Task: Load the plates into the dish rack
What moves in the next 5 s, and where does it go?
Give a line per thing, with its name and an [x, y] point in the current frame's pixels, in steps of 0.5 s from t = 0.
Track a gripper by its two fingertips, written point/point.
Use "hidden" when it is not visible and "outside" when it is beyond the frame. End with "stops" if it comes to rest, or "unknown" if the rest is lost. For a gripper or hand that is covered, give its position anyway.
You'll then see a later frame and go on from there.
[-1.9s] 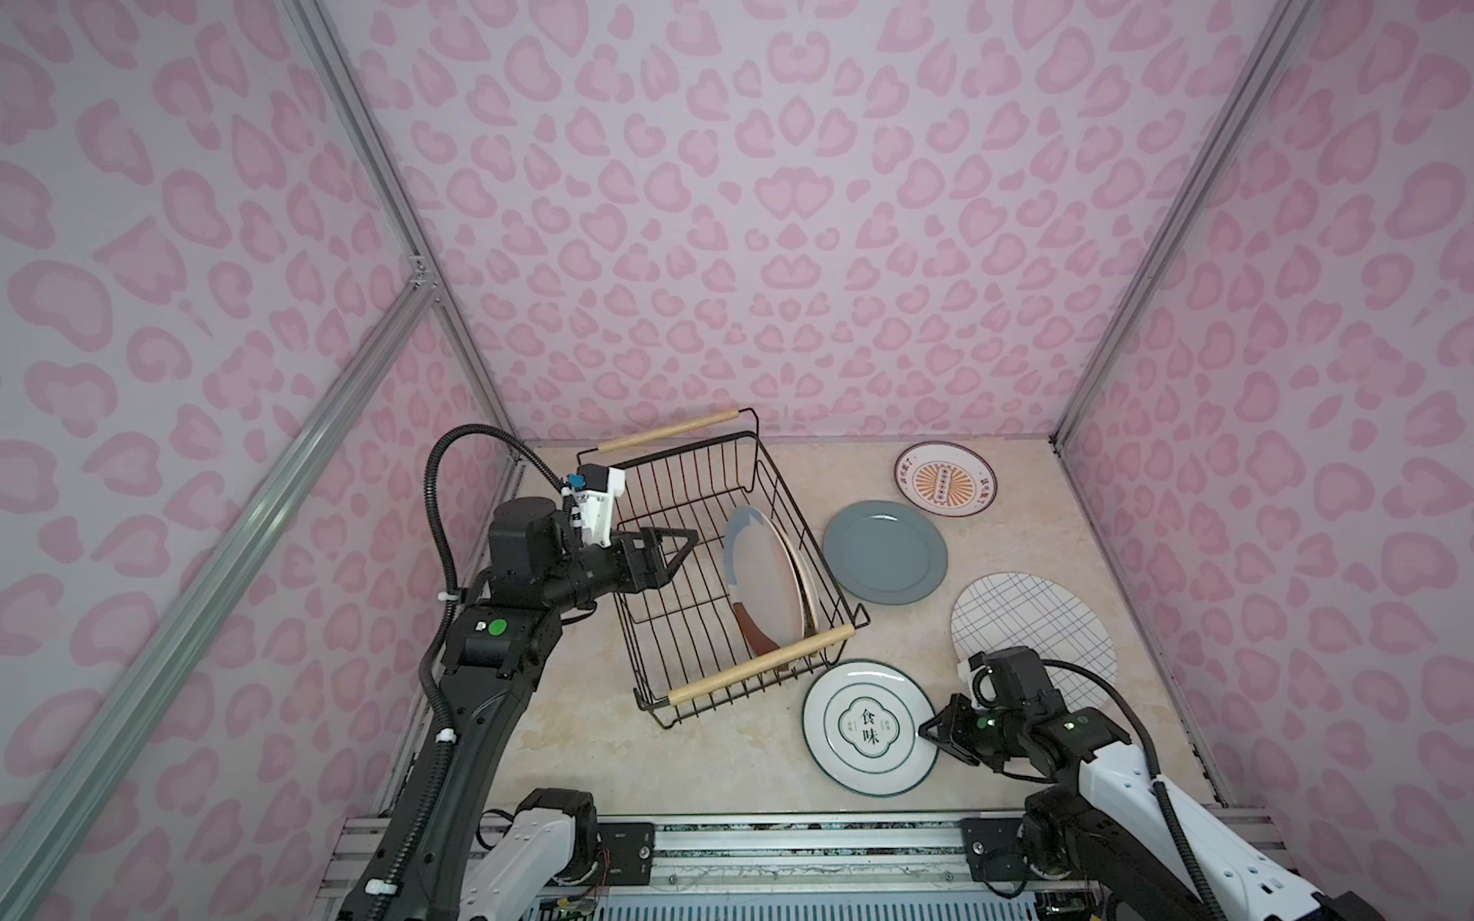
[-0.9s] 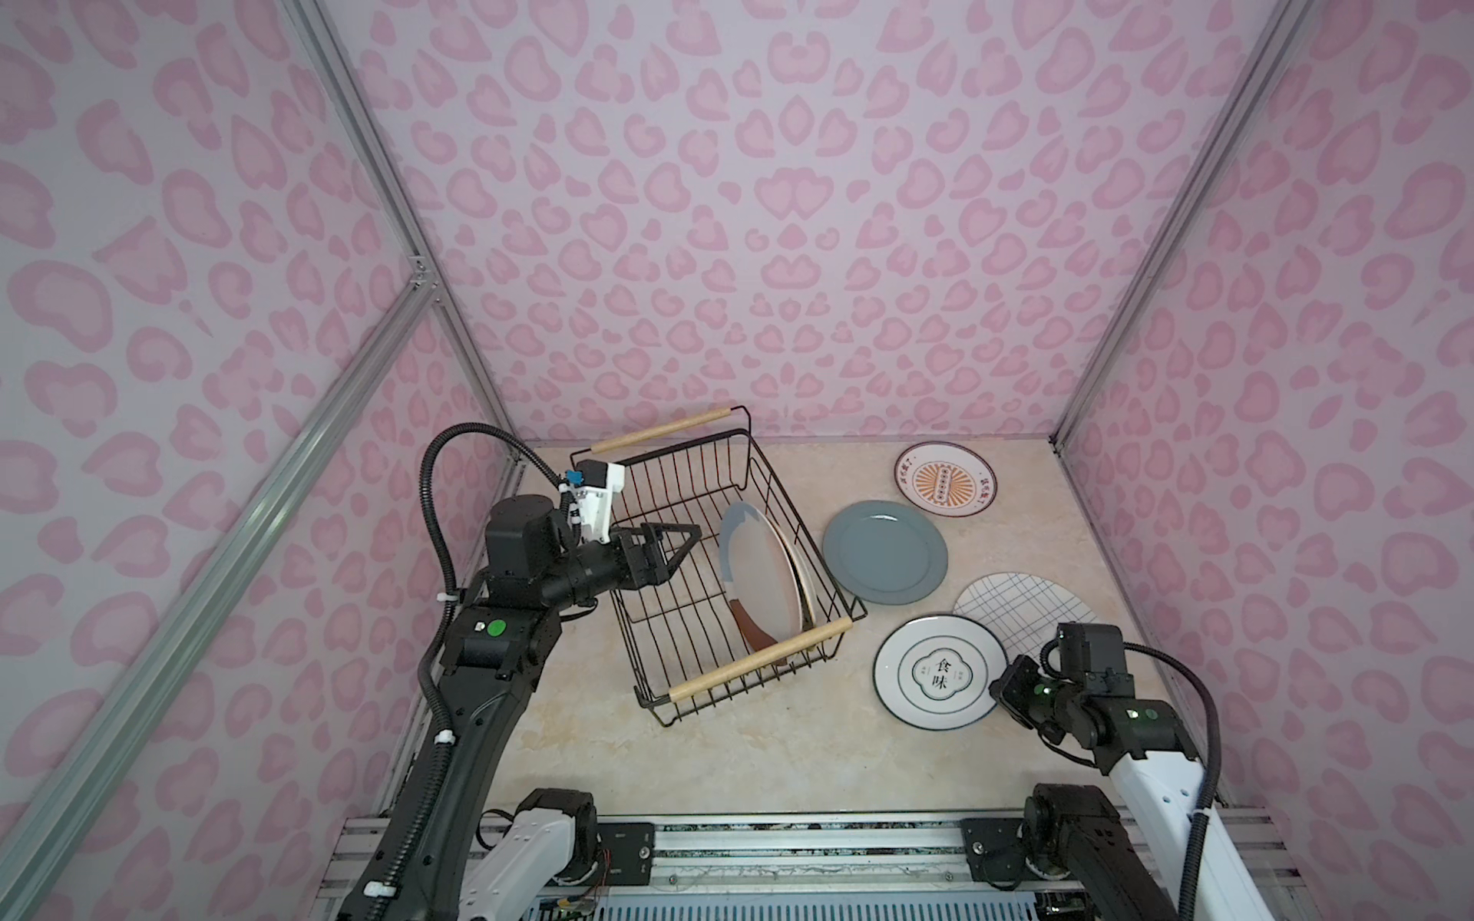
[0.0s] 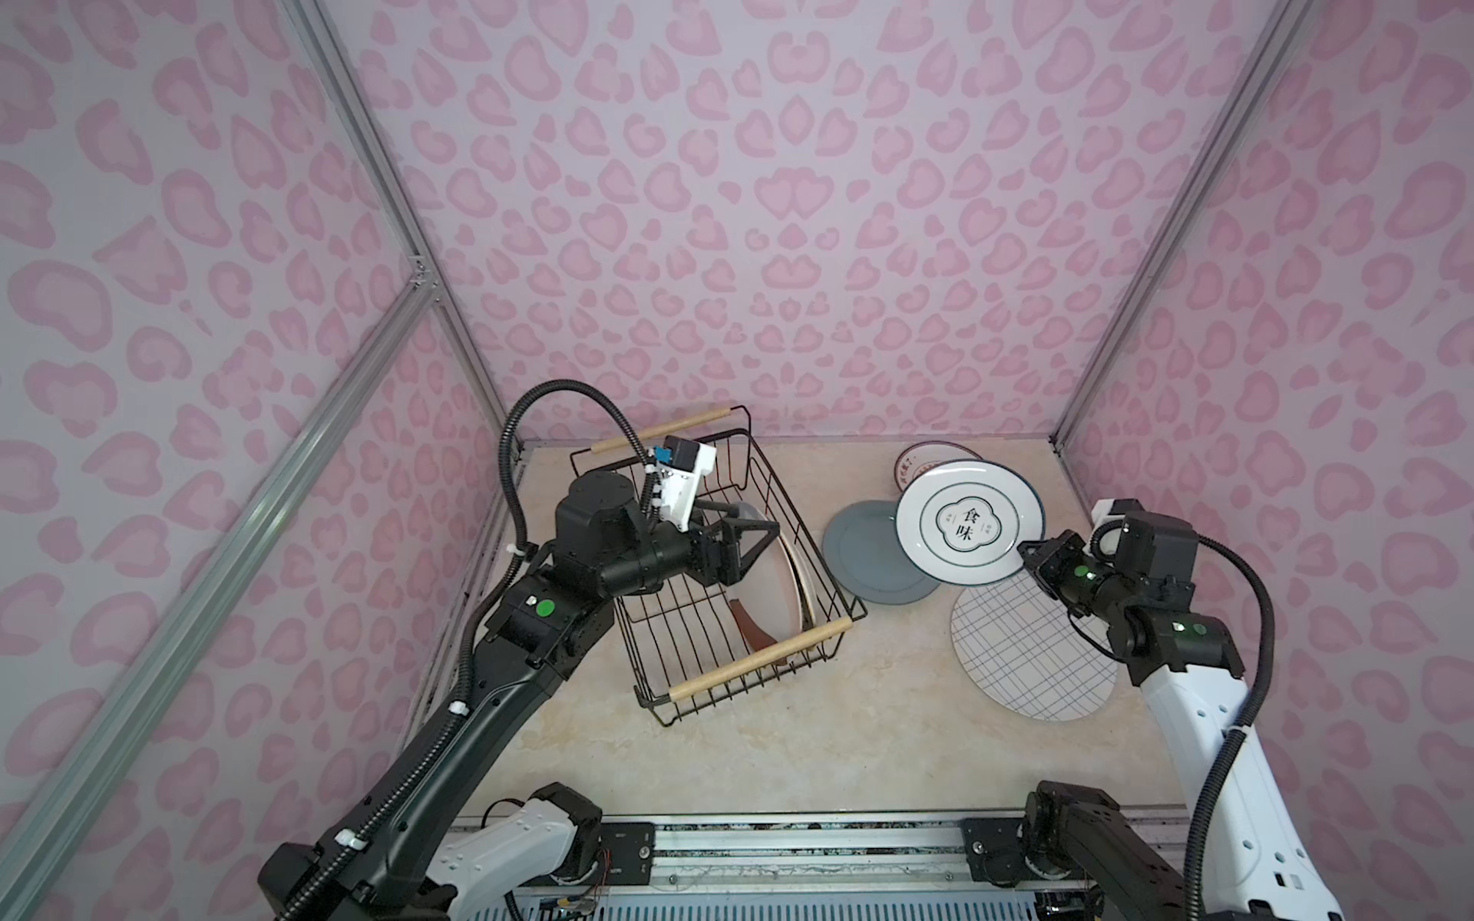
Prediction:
white plate with dark rim and Chinese characters: [970, 523] [960, 511] [953, 500] [949, 500] [948, 500] [942, 489] [894, 421] [675, 401] [682, 532] [709, 576] [715, 587]
robot's left gripper: [739, 512]/[777, 529] [878, 566]/[891, 623] [921, 560]/[921, 593] [935, 540]/[935, 564] [942, 545]/[942, 548] [940, 533]/[940, 538] [905, 463]/[909, 468] [693, 437]/[701, 438] [684, 521]/[689, 518] [709, 548]/[713, 545] [722, 569]/[726, 566]
robot's right gripper: [1022, 546]/[1023, 548] [1015, 532]/[1016, 534] [1006, 525]/[1008, 527] [1001, 526]/[1002, 528] [1004, 523]/[1005, 524] [995, 490]/[1011, 519] [1009, 465]/[1041, 497] [957, 503]/[998, 528] [913, 526]/[957, 541] [899, 562]/[944, 570] [900, 571]/[946, 577]

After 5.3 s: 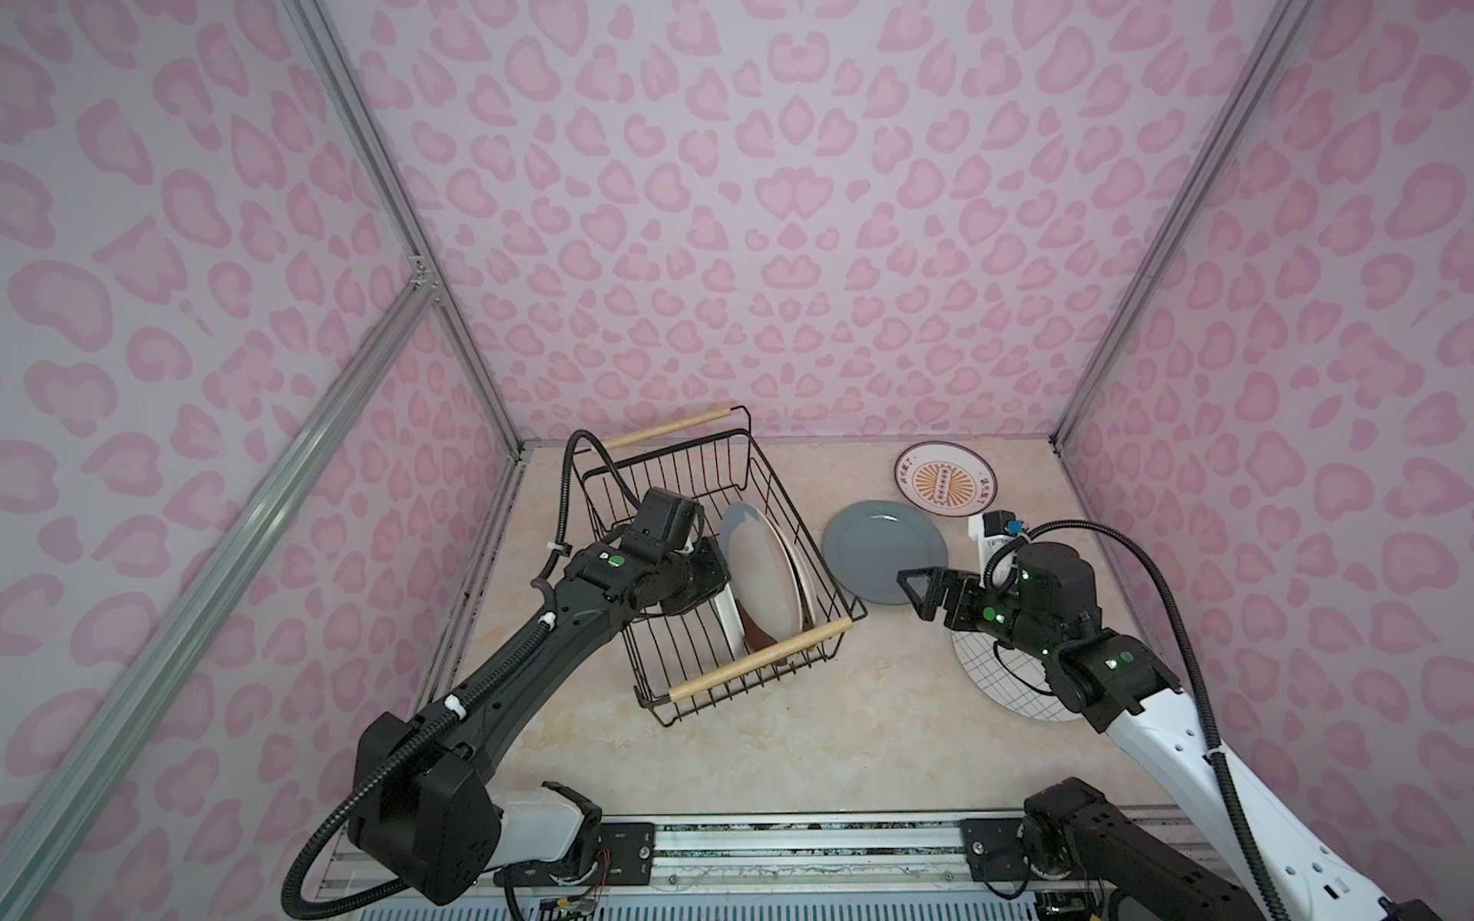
robot's left gripper: [724, 579]/[728, 576] [725, 583]/[729, 581] [729, 576]/[733, 573] [734, 578]/[738, 575] [737, 579]/[741, 576] [741, 583]/[746, 580] [738, 600]/[756, 589] [744, 604]/[765, 591] [712, 571]/[734, 557] [690, 541]/[718, 519] [706, 547]/[719, 537]

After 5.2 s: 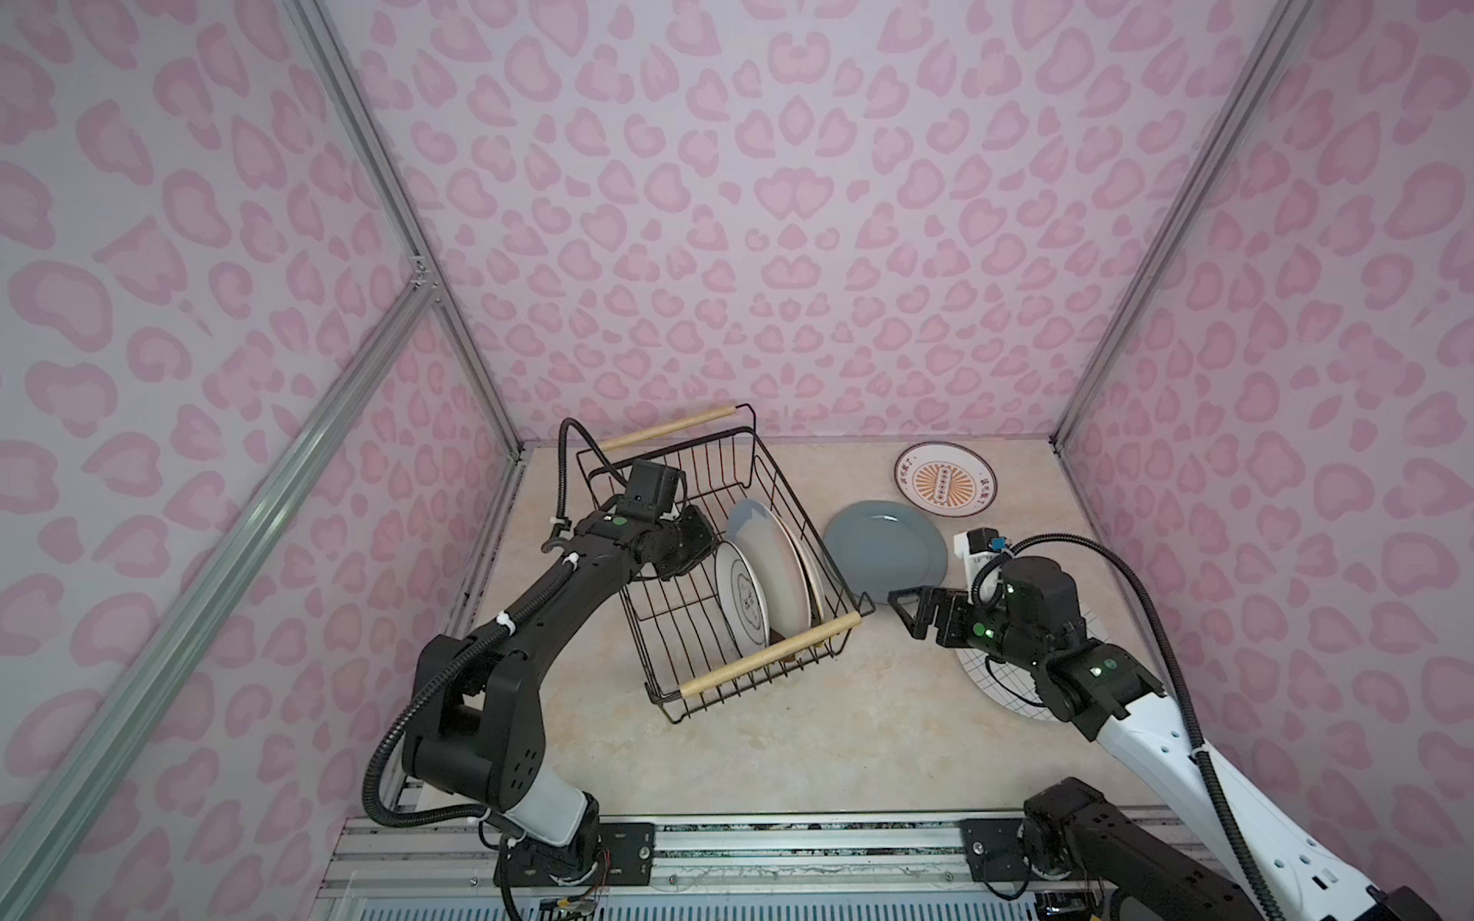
grey-blue plate: [884, 553] [884, 553] [884, 553] [884, 553] [880, 550] [869, 542] [863, 539] [862, 541] [876, 539] [892, 507] [906, 470]
robot's left gripper: [708, 551]/[720, 541] [709, 560]/[721, 550] [674, 535]/[702, 518] [678, 569]/[722, 576] [695, 576]/[735, 596] [689, 572]/[731, 595] [683, 569]/[727, 592] [678, 569]/[723, 592] [677, 570]/[723, 592] [675, 566]/[722, 587] [716, 538]/[758, 573]
robot's right gripper: [890, 596]/[936, 600] [893, 592]/[939, 596] [916, 584]/[961, 601] [907, 582]/[941, 606] [902, 559]/[926, 584] [901, 551]/[912, 567] [898, 553]/[903, 561] [902, 560]/[903, 562] [917, 551]/[917, 552] [941, 524]/[941, 526] [958, 481]/[958, 483]

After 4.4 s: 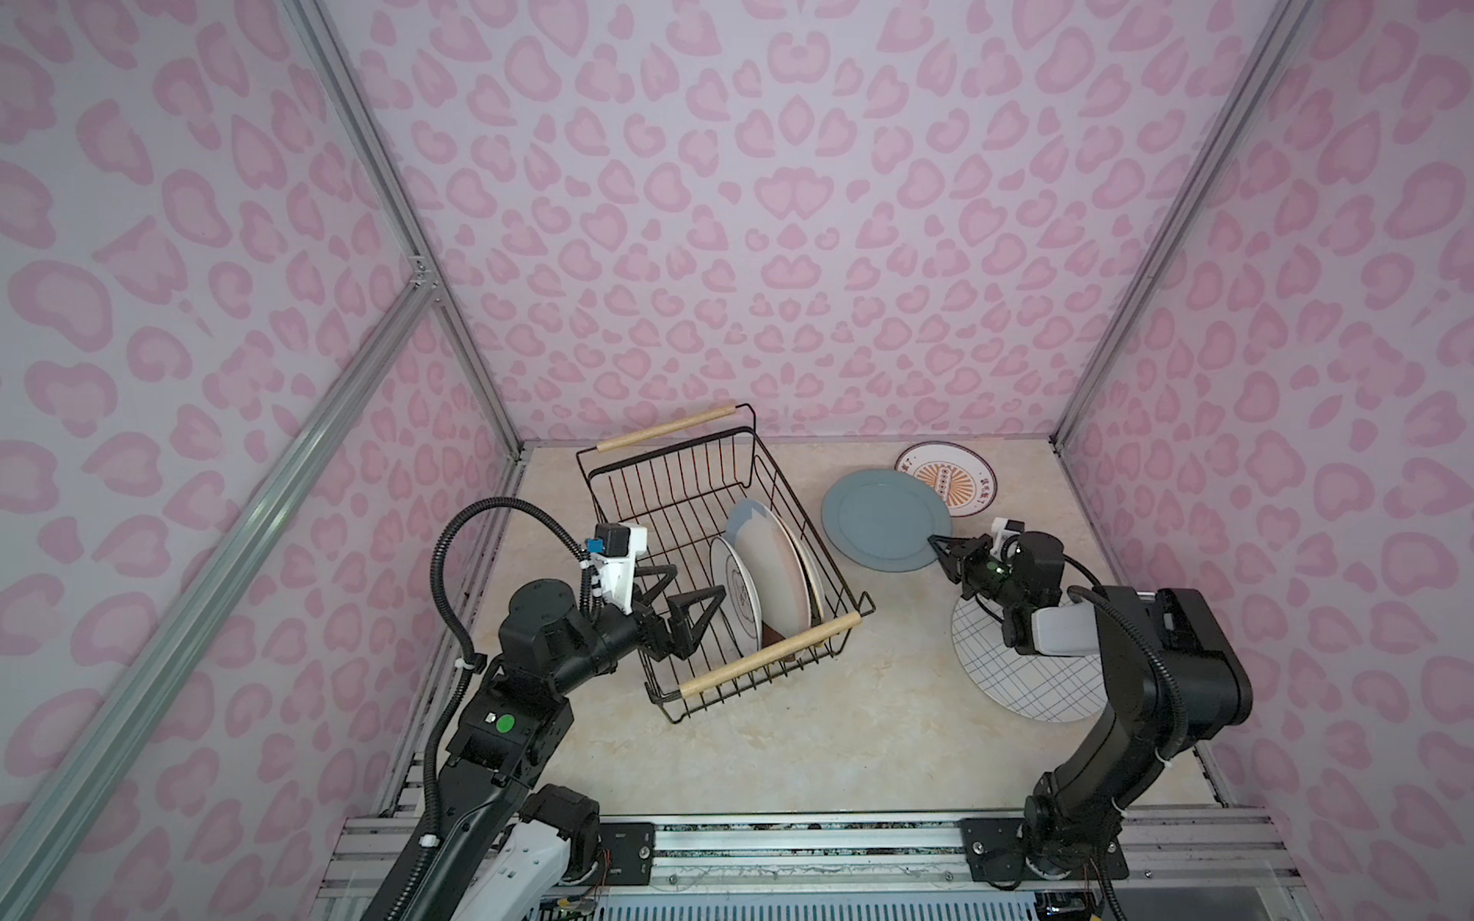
grey-blue plate: [887, 520] [905, 472] [910, 465] [912, 461] [909, 467] [906, 473] [903, 479] [832, 448] [761, 416] [691, 419] [647, 541]
robot's left gripper: [677, 569]/[722, 590] [693, 545]/[735, 570] [793, 490]/[838, 541] [872, 500]/[896, 559] [897, 488]/[908, 530] [904, 483]/[910, 509] [912, 508]/[913, 513] [903, 479]/[907, 487] [863, 407]/[872, 413] [673, 426]/[685, 426] [645, 518]/[654, 515]
robot's right gripper: [931, 537]/[932, 538] [955, 490]/[955, 492] [964, 478]/[964, 480] [970, 473]/[970, 475] [968, 477]/[968, 479] [967, 478]/[968, 480] [968, 478]/[968, 480] [976, 427]/[986, 453] [975, 445]/[1002, 465] [916, 477]/[949, 487] [873, 532]/[916, 531]

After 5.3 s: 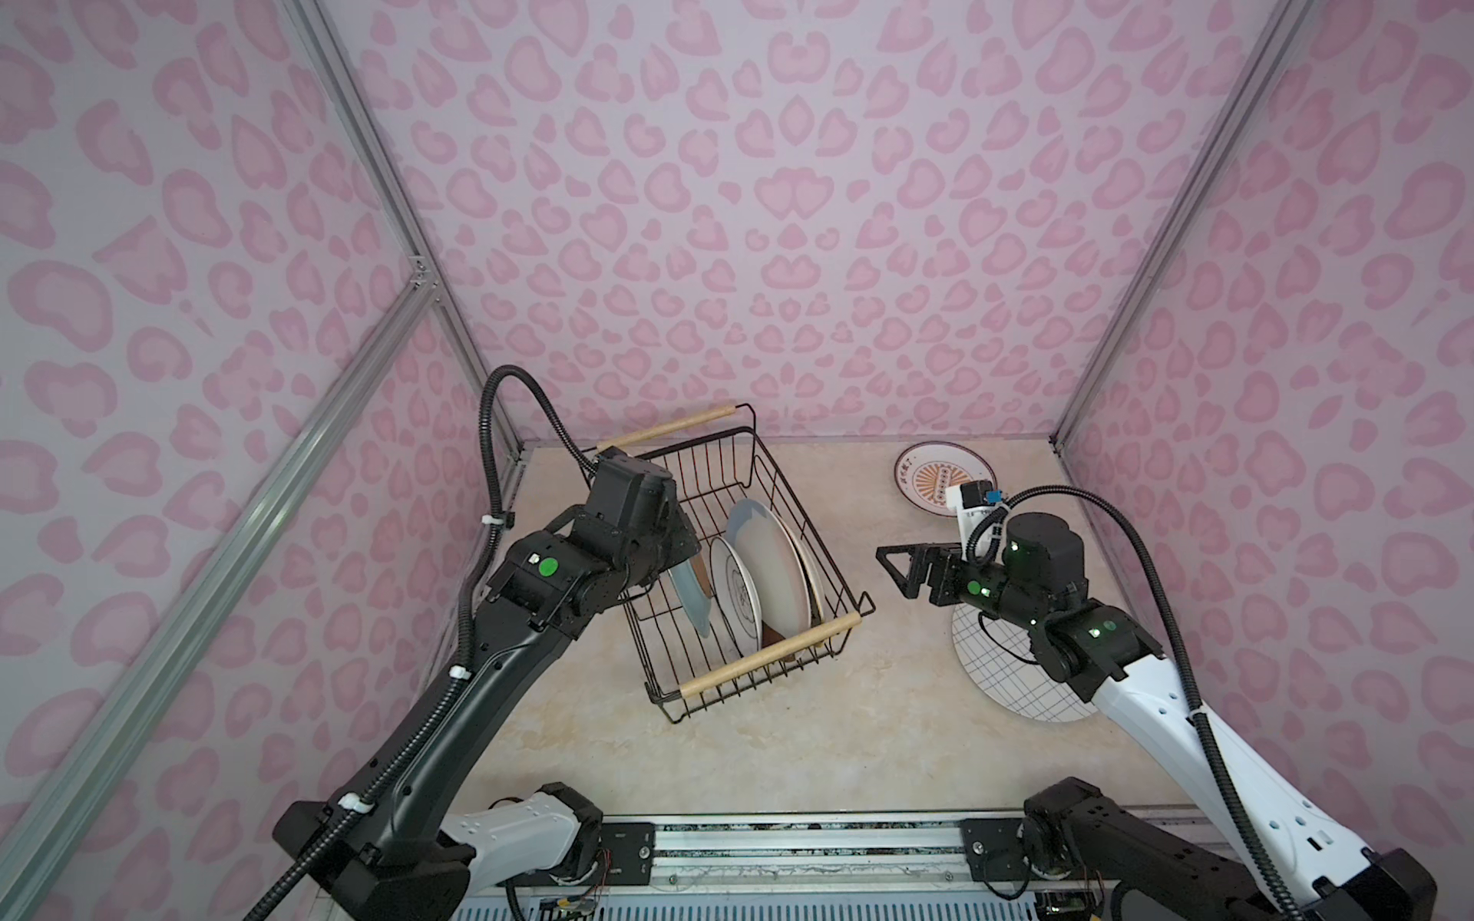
grey-blue plate: [684, 571] [704, 587] [711, 593] [718, 596] stops
robot's left gripper: [676, 530]/[683, 526] [695, 550]/[702, 545] [703, 572]/[710, 568] [713, 579]/[720, 574] [716, 585]/[724, 580] [717, 585]/[724, 581] [717, 582]/[724, 578] [723, 597]/[737, 590] [722, 598]/[738, 589] [714, 591]/[731, 581] [710, 580]/[727, 571]
robot's right gripper: [878, 552]/[922, 549] [881, 567]/[925, 564] [885, 574]/[929, 572] stops

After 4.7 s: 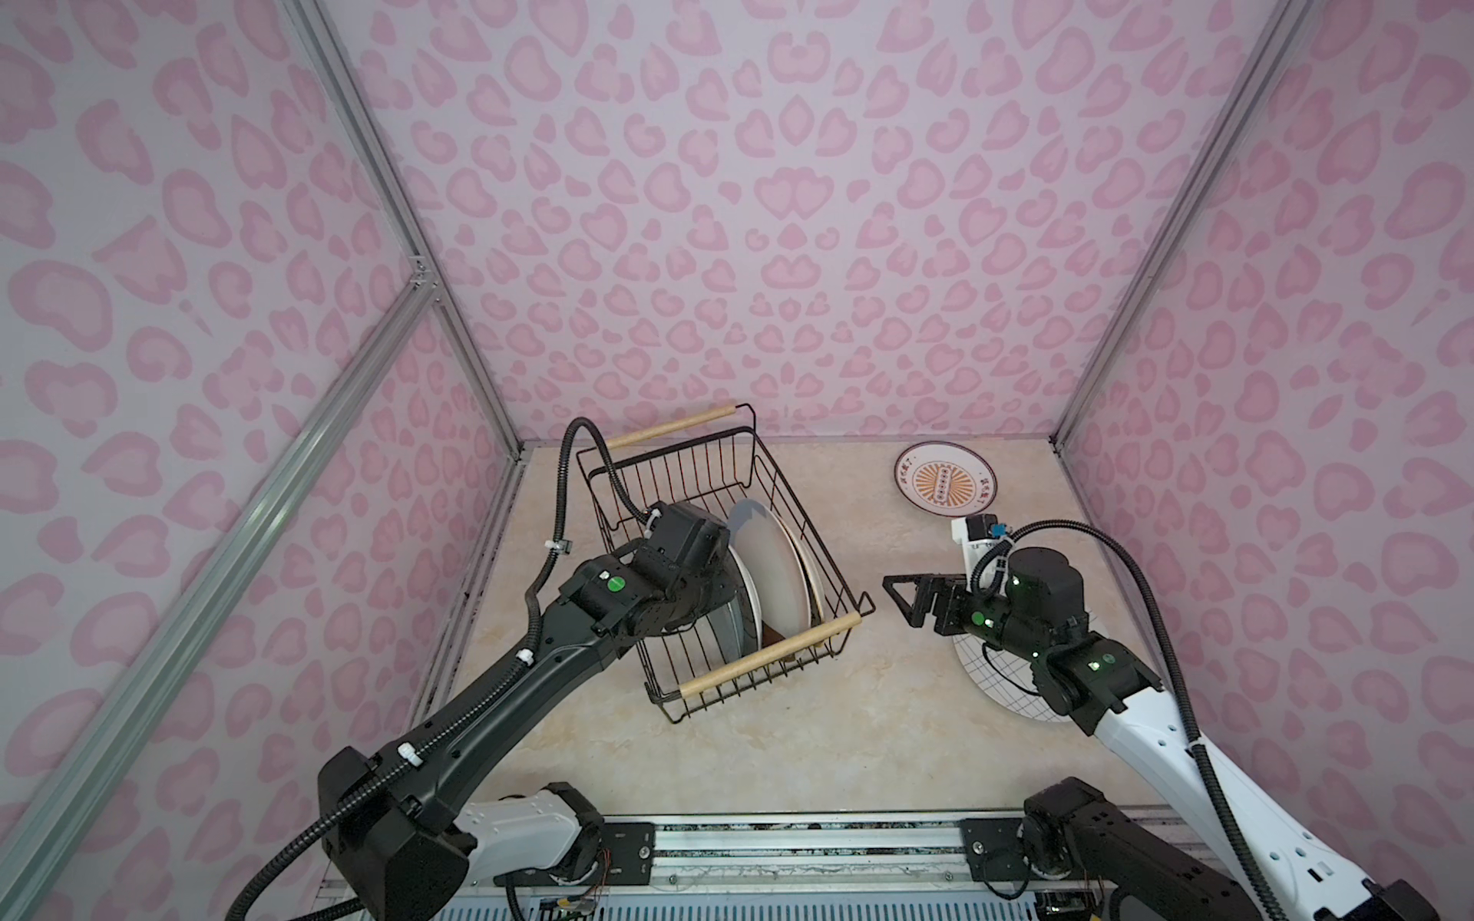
robot's left gripper: [709, 587]/[726, 577] [703, 572]/[721, 563] [692, 560]/[709, 553] [664, 536]/[726, 531] [692, 541]/[749, 570] [696, 552]/[750, 588] [693, 552]/[747, 589] [691, 552]/[746, 589] [689, 549]/[745, 586] [685, 549]/[742, 583] [680, 545]/[738, 573]
robot's right gripper: [886, 580]/[928, 580] [886, 574]/[930, 574] [885, 570]/[930, 572] [916, 536]/[957, 556] [948, 511]/[974, 545] [960, 494]/[973, 525] [960, 484]/[967, 504] [960, 496]/[960, 499] [959, 506]/[960, 508] [968, 489]/[968, 491] [980, 486]/[981, 487]

